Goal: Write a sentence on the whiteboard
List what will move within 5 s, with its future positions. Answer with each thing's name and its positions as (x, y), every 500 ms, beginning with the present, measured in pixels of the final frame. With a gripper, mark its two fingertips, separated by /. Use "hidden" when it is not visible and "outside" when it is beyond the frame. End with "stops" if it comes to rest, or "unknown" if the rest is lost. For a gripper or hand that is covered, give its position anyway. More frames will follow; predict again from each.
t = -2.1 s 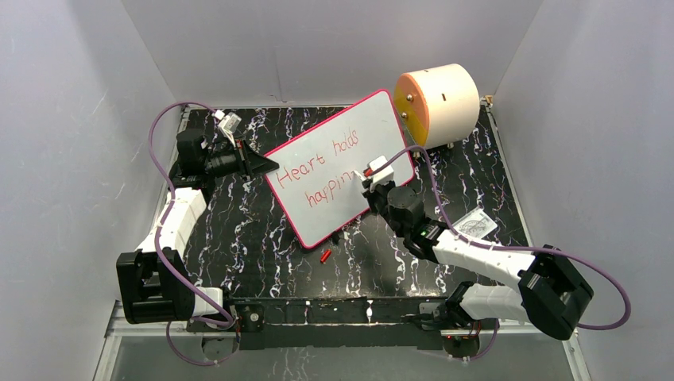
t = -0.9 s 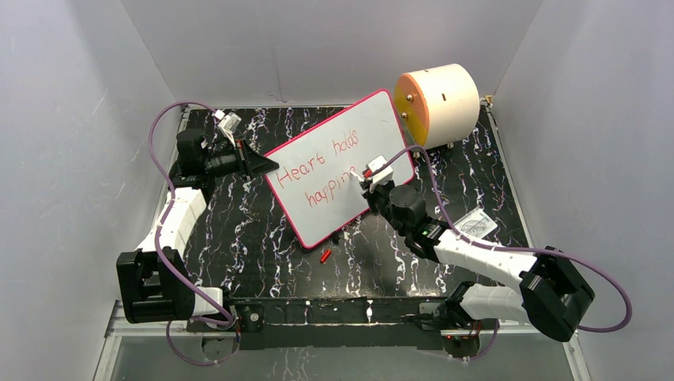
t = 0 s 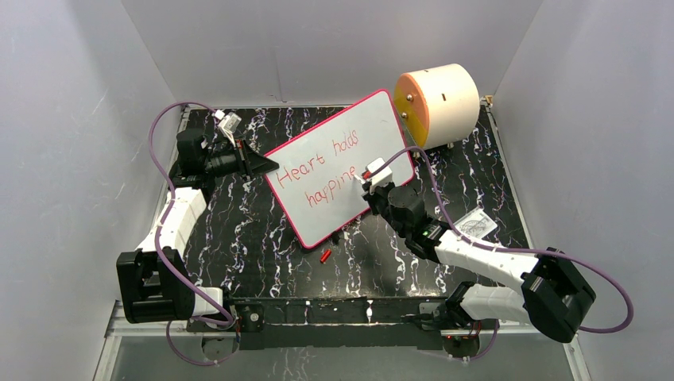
white marker pen: (368, 186) (371, 182) (374, 180) (373, 178) (372, 177) (371, 176) (372, 180) (375, 182) (374, 184) (378, 179) (379, 175)
robot's right gripper: (365, 184)/(367, 182) (369, 182)/(371, 181) (371, 177)/(374, 176) (371, 175)/(373, 174) (370, 174)/(372, 172) (367, 174)/(369, 172) (369, 178)/(371, 176) (372, 180)/(374, 179) (371, 181)/(373, 179) (380, 172)/(382, 170) (377, 172)/(379, 171)

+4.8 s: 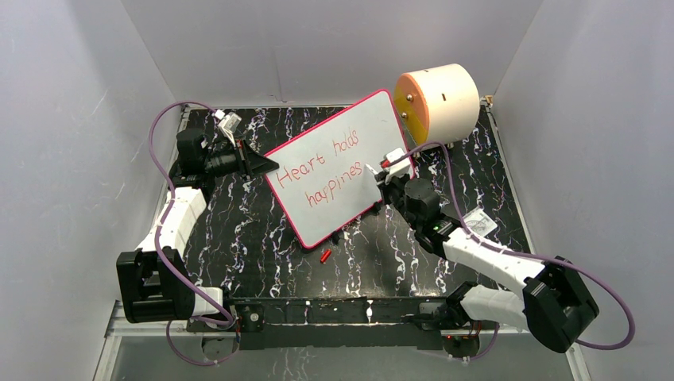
white marker pen: (380, 177) (378, 173) (377, 173) (377, 176) (379, 178) (378, 181) (385, 179) (385, 177) (386, 178) (398, 177) (410, 184)
robot's left gripper: (279, 165)/(279, 165) (279, 165)/(279, 165) (279, 165)/(279, 165) (279, 165)/(279, 165) (279, 165)/(279, 165) (279, 165)/(279, 165) (279, 165)/(279, 165) (279, 165)/(279, 165) (279, 165)/(279, 165) (277, 166)/(281, 168) (256, 159)/(272, 163)
robot's right gripper: (377, 174)/(379, 173) (376, 171)/(378, 170) (373, 169)/(375, 168) (373, 174)/(376, 172) (377, 175)/(379, 174) (375, 179)/(377, 178) (383, 176)/(385, 175) (382, 174)/(385, 173) (382, 174)/(384, 173) (395, 173)/(398, 172) (407, 180)/(410, 179)

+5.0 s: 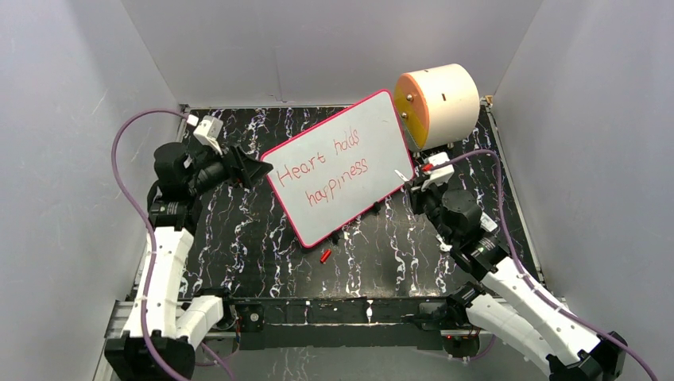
white marker pen: (411, 184) (411, 192) (410, 195) (411, 195) (412, 196) (413, 197) (407, 196) (397, 194) (378, 191) (367, 189) (361, 188)
red marker cap: (325, 256) (325, 256) (325, 256) hidden hidden (325, 256) hidden hidden (318, 192) (318, 177) (325, 172)
robot's left gripper: (255, 160)/(272, 164) (278, 204)/(295, 209) (309, 239)/(331, 248) (317, 254)/(330, 260) (320, 256)/(330, 261) (324, 255)/(331, 258) (327, 256)/(330, 257) (326, 221)/(329, 222) (317, 193)/(319, 192) (318, 174)/(319, 172) (324, 171)/(324, 168)
robot's right gripper: (408, 181)/(410, 180) (408, 188)/(411, 187) (406, 190)/(409, 190) (408, 191)/(410, 190) (409, 193)/(411, 192) (410, 193)/(412, 192) (408, 193)/(411, 192) (395, 192)/(397, 191) (380, 190)/(382, 189) (371, 190)/(372, 188) (366, 188)/(367, 187)

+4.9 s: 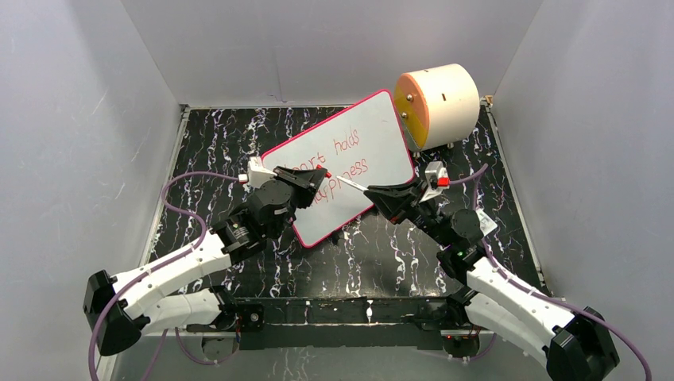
white marker pen: (361, 188) (358, 188) (357, 188) (357, 186) (359, 182) (360, 177) (360, 175) (361, 174) (366, 173) (382, 185) (399, 215)
red marker cap: (324, 172) (326, 173) (328, 174) (330, 173) (335, 169) (339, 164) (340, 162) (340, 160) (346, 160) (366, 173) (389, 203)
robot's left gripper: (323, 170)/(324, 168) (325, 171)/(326, 169) (328, 172)/(328, 170) (331, 172)/(331, 170) (339, 170)/(339, 167) (341, 166)/(341, 163) (343, 162)/(343, 160) (345, 160)/(346, 158) (345, 167)/(346, 165) (327, 190)/(344, 183) (282, 192)/(315, 192)
robot's right gripper: (366, 188)/(368, 186) (364, 190)/(365, 188) (364, 189)/(365, 187) (365, 188)/(366, 186) (366, 183)/(367, 182) (362, 178)/(364, 176) (363, 174)/(365, 173) (365, 171)/(366, 171) (368, 175)/(369, 175) (388, 182)/(390, 182) (405, 214)/(407, 214)

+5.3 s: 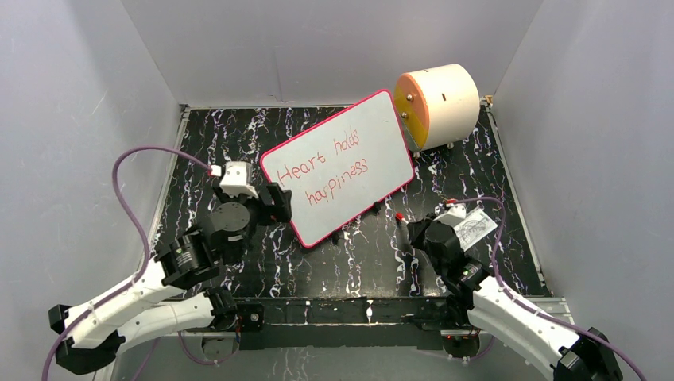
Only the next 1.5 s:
robot's left gripper: (256, 188)/(291, 189) (230, 193)/(264, 192) (202, 201)/(235, 198) (199, 205)/(232, 202)
robot's right gripper: (411, 224)/(413, 225) (411, 230)/(427, 237) (435, 193)/(465, 200) (458, 197)/(494, 201)

